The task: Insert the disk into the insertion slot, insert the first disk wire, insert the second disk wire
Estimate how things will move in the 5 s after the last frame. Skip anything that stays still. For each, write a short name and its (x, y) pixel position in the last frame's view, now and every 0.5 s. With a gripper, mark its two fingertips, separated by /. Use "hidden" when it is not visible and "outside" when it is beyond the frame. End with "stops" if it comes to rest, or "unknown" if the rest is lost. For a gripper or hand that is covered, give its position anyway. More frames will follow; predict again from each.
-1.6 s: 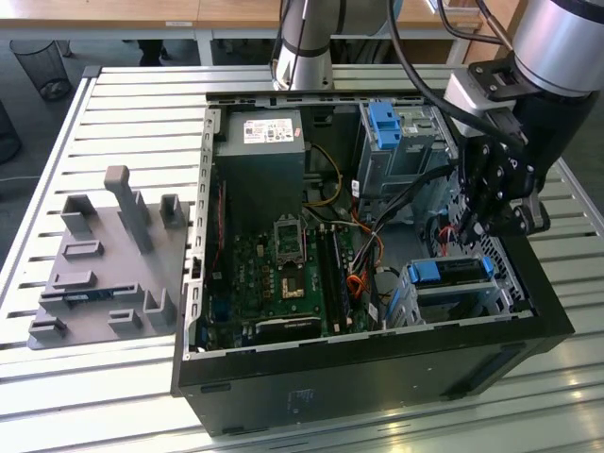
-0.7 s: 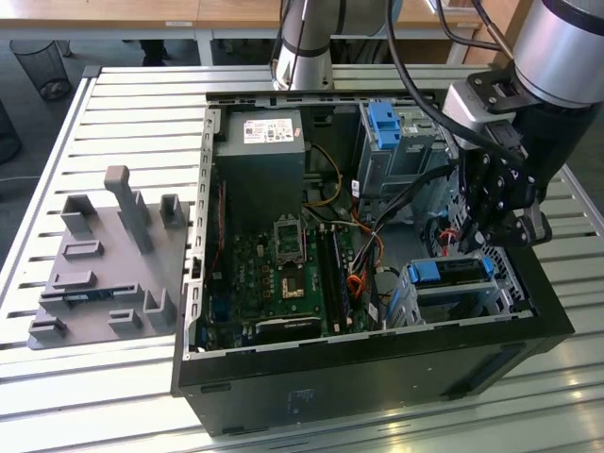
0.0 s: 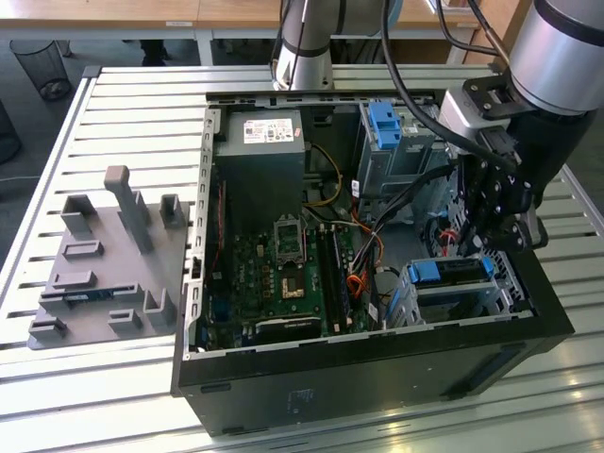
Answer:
black robot gripper: (458, 258)/(454, 246) (459, 262)/(456, 250) (461, 265)/(457, 253) (460, 266)/(456, 254) (460, 266)/(456, 255) (460, 267)/(456, 256) (460, 268)/(456, 256) stops

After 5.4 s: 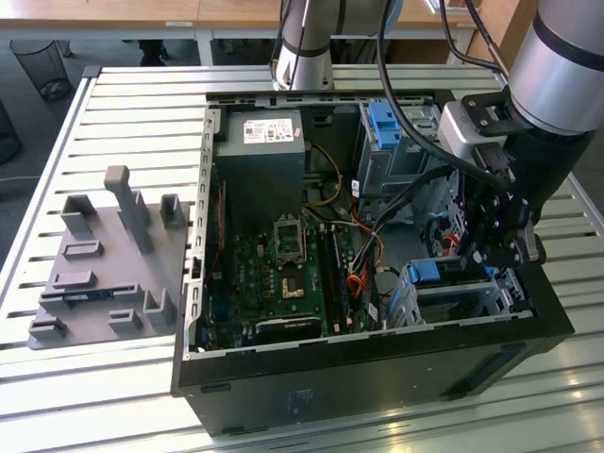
black robot gripper: (458, 272)/(454, 260) (460, 271)/(456, 260) (462, 267)/(458, 256) (462, 263)/(459, 252) (463, 262)/(459, 251) (463, 261)/(459, 250) (462, 260)/(458, 249) (461, 260)/(457, 248) (459, 259)/(456, 248) (456, 258)/(452, 247) (450, 258)/(446, 247)

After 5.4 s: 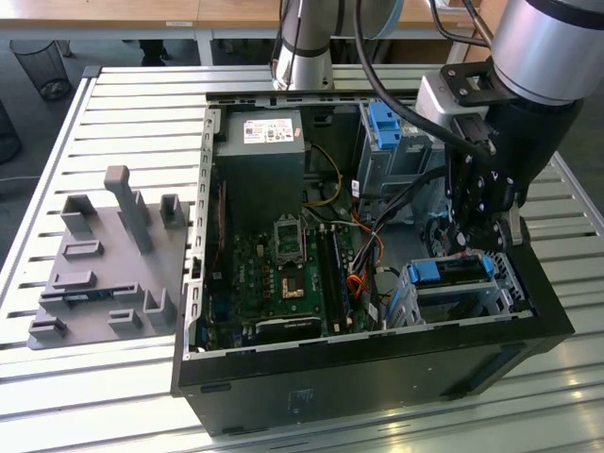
black robot gripper: (444, 258)/(441, 246) (443, 249)/(439, 238) (440, 240)/(436, 229) (436, 231)/(432, 220) (433, 225)/(429, 214) (431, 222)/(427, 211) (430, 224)/(427, 213) (430, 227)/(427, 216) (431, 231)/(427, 220) stops

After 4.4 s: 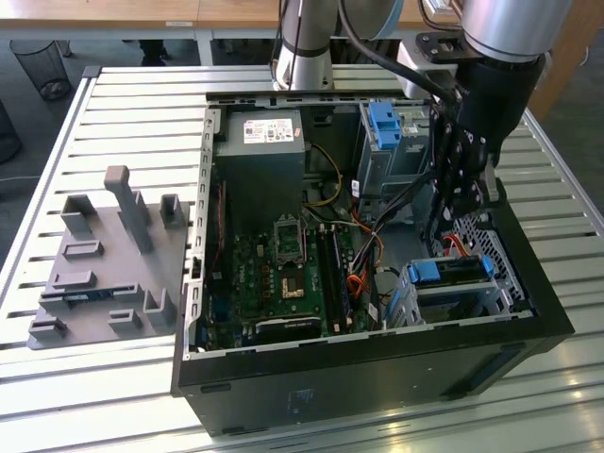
black robot gripper: (431, 234)/(428, 223) (432, 236)/(428, 224) (432, 234)/(428, 222) (431, 230)/(428, 219) (432, 237)/(429, 226) (434, 244)/(430, 232) (435, 250)/(431, 239) (436, 255)/(432, 244) (437, 258)/(433, 247) (438, 260)/(434, 249) (439, 263)/(435, 252)

